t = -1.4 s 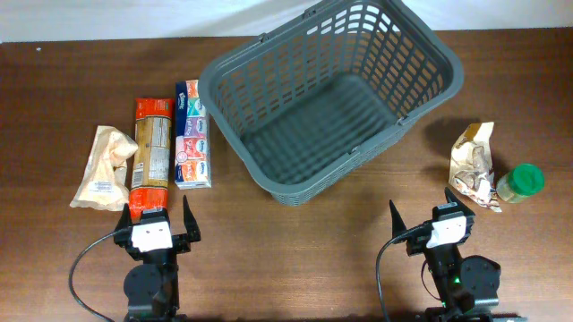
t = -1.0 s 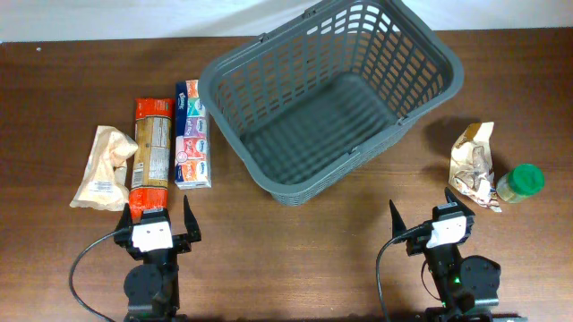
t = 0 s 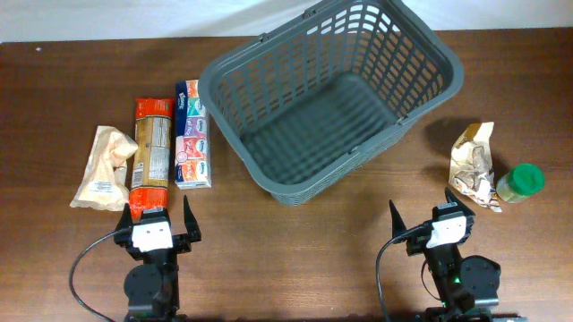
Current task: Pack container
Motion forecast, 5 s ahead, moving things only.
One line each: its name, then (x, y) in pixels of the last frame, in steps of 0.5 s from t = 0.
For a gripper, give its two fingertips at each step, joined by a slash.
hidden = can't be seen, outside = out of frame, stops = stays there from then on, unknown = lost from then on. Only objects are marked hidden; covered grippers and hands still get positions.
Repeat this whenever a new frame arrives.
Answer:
grey plastic basket: (329, 98) (329, 98) (329, 98) (329, 98) (329, 98) (329, 98) (329, 98) (329, 98) (330, 96) (333, 87) (340, 83)
robot's left gripper: (133, 206)/(182, 199) (134, 205)/(183, 199) (151, 195)/(200, 196) (121, 161)/(180, 160) (137, 114)/(188, 120) (222, 174)/(222, 174) (276, 195)/(276, 195) (309, 212)/(309, 212) (307, 204)/(307, 204) (270, 174)/(270, 174) (236, 157)/(236, 157)
robot's right gripper: (397, 202)/(443, 190) (397, 202)/(443, 190) (390, 201)/(433, 187) (424, 173)/(480, 158) (433, 124)/(490, 108) (436, 83)/(436, 83) (421, 65)/(422, 65) (419, 77)/(419, 77) (421, 96)/(421, 96) (422, 107)/(422, 107) (411, 113)/(411, 113)

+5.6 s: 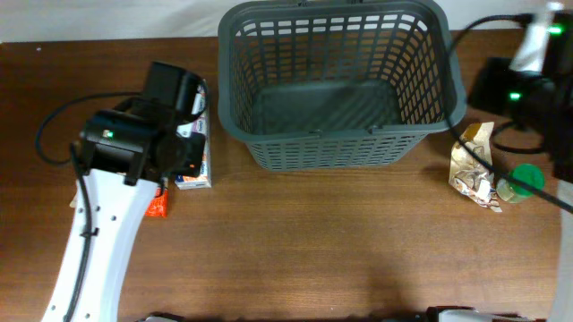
grey plastic basket: (340, 83) (340, 83) (329, 83) (316, 82) stops
multicolour tissue multipack: (192, 134) (192, 134) (192, 134) (192, 134) (192, 134) (192, 134) (192, 134) (190, 126) (172, 74) (170, 10) (327, 33)
robot's left gripper: (172, 155)/(172, 155) (131, 157)/(132, 157) (130, 157)/(132, 157) (129, 161)/(133, 161) (137, 161)/(165, 159) (168, 157)/(194, 157) (175, 149)/(212, 147) (196, 160)/(201, 159) (174, 97)/(180, 97) outside (284, 36)/(284, 44)
robot's right gripper: (488, 74)/(489, 74) (493, 71)/(493, 71) (453, 68)/(453, 68) (434, 65)/(434, 65) (543, 52)/outside outside outside stops

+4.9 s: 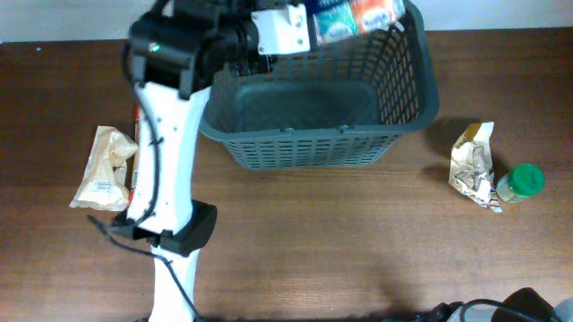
multicolour tissue multipack: (329, 23) (316, 72) (298, 74) (296, 89) (294, 105) stops
orange spaghetti packet: (150, 158) (150, 158) (150, 158) (150, 158) (150, 158) (151, 158) (152, 157) (152, 156) (146, 124) (184, 70) (279, 72)
robot's left gripper: (279, 30)/(280, 39) (287, 72)/(286, 78) (273, 63)/(273, 89) (255, 18)/(280, 65) (89, 76)/(143, 77) (139, 149)/(174, 143) (142, 159)/(176, 154) (148, 158)/(161, 157) (149, 138)/(150, 138) (152, 16)/(153, 16) (286, 43)/(287, 45)

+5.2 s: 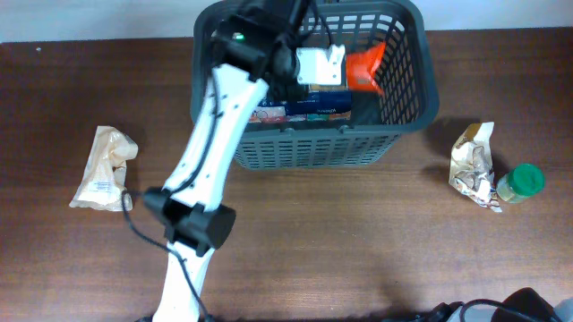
orange spaghetti packet: (311, 72) (299, 127) (298, 131) stops
beige pouch: (105, 170) (105, 170) (106, 170) (107, 169) (108, 168) (119, 167) (122, 165) (114, 143) (144, 67) (203, 46) (250, 81)
robot's left gripper: (301, 77)/(301, 79) (296, 111)/(299, 130) (158, 16)/(200, 44) (27, 131)/(69, 124) (83, 162)/(114, 155) (107, 156)/(135, 156) (110, 156)/(135, 157) (126, 161)/(126, 161) (111, 17)/(111, 17) (290, 19)/(290, 19) (345, 125)/(345, 128)

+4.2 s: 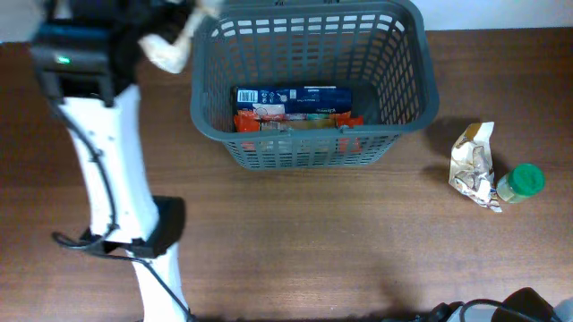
beige pouch: (178, 27) (225, 62) (272, 97) (319, 132) stops
robot's left gripper: outside (327, 81)/(327, 81) (342, 100)/(346, 143) outside/(310, 37) (59, 69)/(117, 61) (72, 107)/(124, 98) stops
robot's right gripper: outside outside outside outside outside outside (515, 166)/(540, 202) (511, 163)/(535, 196) (518, 149)/(544, 184) (522, 155)/(552, 190) (509, 171)/(535, 203)

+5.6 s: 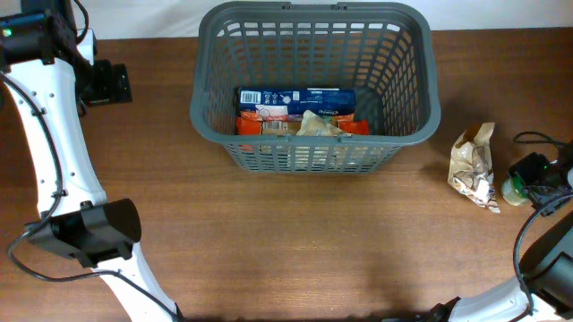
green-lidded jar: (521, 186) (523, 187) (524, 191) hidden hidden hidden (361, 120) (372, 116) stops
crumpled gold and white bag: (474, 167) (474, 167) (474, 167) (474, 167) (474, 167) (474, 167) (474, 167) (474, 167) (474, 167) (468, 171) (463, 174)
robot's right gripper: (510, 177)/(530, 203) (513, 177)/(534, 207) (507, 186)/(526, 213) (520, 180)/(537, 202) (470, 44)/(501, 57) (331, 78)/(360, 76) (341, 87)/(386, 85) outside (471, 141)/(509, 160) (451, 162)/(482, 178) (461, 168)/(471, 175)

